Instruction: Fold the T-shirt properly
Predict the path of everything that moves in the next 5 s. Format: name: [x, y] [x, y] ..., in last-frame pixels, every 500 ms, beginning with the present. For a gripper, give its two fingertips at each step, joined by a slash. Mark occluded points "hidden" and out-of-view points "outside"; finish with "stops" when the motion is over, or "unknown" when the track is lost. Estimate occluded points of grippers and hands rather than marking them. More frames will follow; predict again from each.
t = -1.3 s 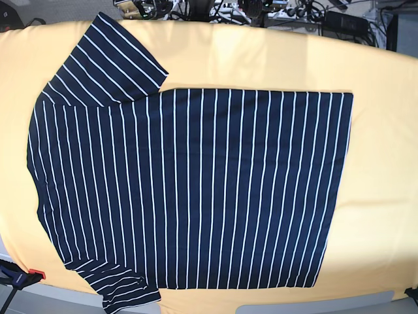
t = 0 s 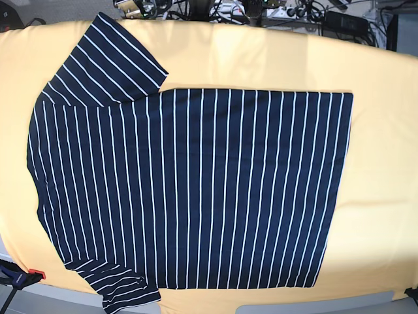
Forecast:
robot's left gripper: [244, 9]/[243, 9] outside outside outside [333, 30]/[333, 30] [351, 81]/[349, 79] [352, 96]/[348, 75] [339, 109]/[337, 88] [328, 117]/[328, 114] stops
robot's right gripper: [165, 5]/[164, 6] outside outside outside [81, 6]/[80, 7] [75, 72]/[74, 73] [90, 66]/[77, 75] [89, 66]/[76, 76] [94, 50]/[81, 60] [116, 27]/[95, 46] [128, 31]/[106, 50]

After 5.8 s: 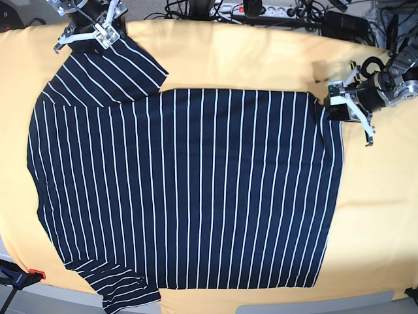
navy striped T-shirt: [177, 178] [178, 179] [178, 173] [177, 150] [179, 147] [178, 151] [178, 157] [175, 178] [175, 184] stops
robot's left gripper: [329, 118]/[328, 115] [329, 118]/[328, 115] [335, 99]/[335, 97] [341, 74]/[341, 71] [344, 54]/[345, 52] [342, 76]/[342, 73] [328, 114]/[328, 112] [327, 153]/[327, 151] [329, 163]/[328, 161] [324, 163]/[322, 158] [332, 176]/[324, 155]
robot's right gripper: [125, 34]/[104, 52] [90, 54]/[88, 56] [91, 35]/[89, 36] [82, 3]/[80, 4] [69, 10]/[67, 12] [58, 64]/[56, 65] [79, 115]/[77, 116] [70, 151]/[68, 153] [59, 176]/[57, 177] [59, 179]/[49, 185] [83, 174]/[65, 190]

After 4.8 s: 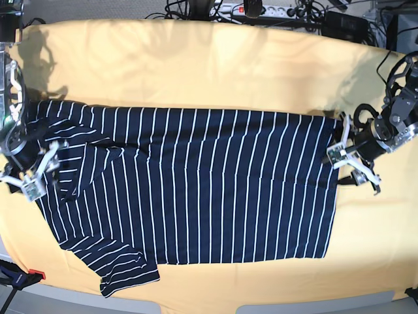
robot's left gripper: [333, 185]/[324, 163] [335, 144]/[331, 122] [336, 131]/[334, 110] [337, 130]/[336, 109] [339, 150]/[336, 130] [336, 141]/[336, 139] [336, 141]/[336, 139] [336, 140]/[336, 138] [338, 140]/[337, 138] [337, 140]/[337, 138] [350, 138]/[350, 136]
robot's right gripper: [60, 191]/[40, 201] [90, 121]/[75, 140] [83, 92]/[68, 110] [83, 94]/[67, 111] [82, 95]/[66, 112] [72, 94]/[57, 111] [43, 97]/[28, 112] [33, 92]/[19, 108] [38, 100]/[25, 116] [29, 112]/[27, 114] [28, 111]/[26, 113]

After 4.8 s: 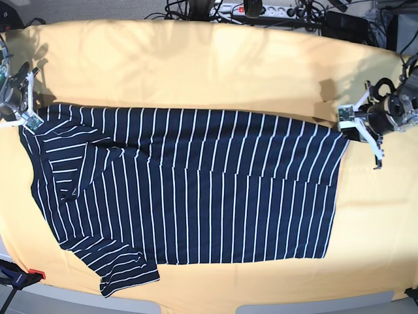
navy striped T-shirt: [174, 187] [175, 177] [173, 165] [172, 151] [172, 136] [172, 129] stops
robot's left gripper: [344, 138]/[343, 136] [351, 127]/[351, 125] [353, 117]/[353, 115] [354, 86]/[355, 84] [349, 64]/[349, 62] [354, 71]/[357, 53] [353, 112]/[352, 92] [399, 203]/[388, 198] [352, 201]/[343, 202] [313, 204]/[304, 205] [309, 205]/[309, 205]
robot's right gripper: [30, 114]/[28, 116] [26, 97]/[24, 99] [27, 62]/[25, 64] [14, 49]/[13, 51] [13, 36]/[12, 39] [13, 30]/[7, 43] outside outside outside outside outside

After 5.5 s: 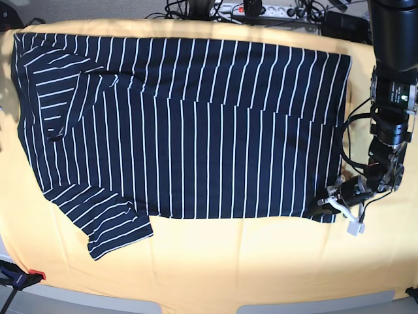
navy striped T-shirt: [174, 130] [174, 130] [174, 130] [174, 130] [174, 130] [174, 131] [175, 136] [176, 151] [174, 147] [178, 150] [179, 150]
robot's left gripper: [311, 213]/[310, 213] [310, 211]/[309, 211] [310, 209]/[310, 209] [310, 210]/[310, 210] [310, 210]/[310, 210] [310, 210]/[310, 210] [313, 220]/[312, 220] [317, 235]/[316, 235] [308, 228]/[307, 229] [318, 242]/[317, 242] [319, 240]/[318, 240]
robot's right gripper: [2, 152]/outside [42, 197]/[27, 193] [51, 199]/[36, 191] [57, 200]/[43, 196] [59, 199]/[45, 195] [55, 205]/[54, 205] [38, 209]/[37, 209] [44, 228]/[42, 228] [39, 215]/[37, 215] [37, 208]/[35, 208] [39, 206]/[37, 206]

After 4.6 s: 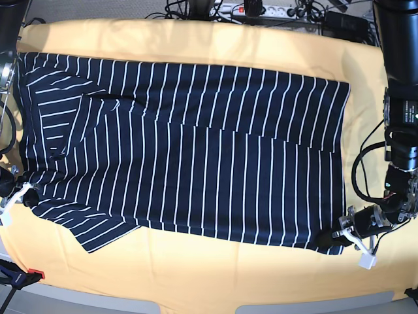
navy striped T-shirt: [179, 151] [179, 149] [175, 142] [174, 137] [184, 145] [176, 136] [175, 133] [175, 131] [173, 128] stops
robot's left gripper: [319, 244]/[318, 244] [319, 241]/[319, 241] [319, 224]/[319, 224] [320, 216]/[320, 216] [349, 233]/[348, 233] [336, 206]/[335, 206] [325, 197]/[325, 197] [326, 197]/[326, 197] [326, 187]/[326, 187] [327, 172]/[319, 174] [327, 174]/[319, 177]
robot's right gripper: [37, 208]/[36, 208] [39, 206]/[38, 206] [42, 195]/[41, 195] [28, 190]/[26, 190] [42, 186]/[40, 186] [41, 183]/[39, 183] [32, 179]/[30, 179] [34, 177]/[33, 176] [35, 172]/[33, 172] [40, 176]/[28, 173] [70, 204]/[55, 202]

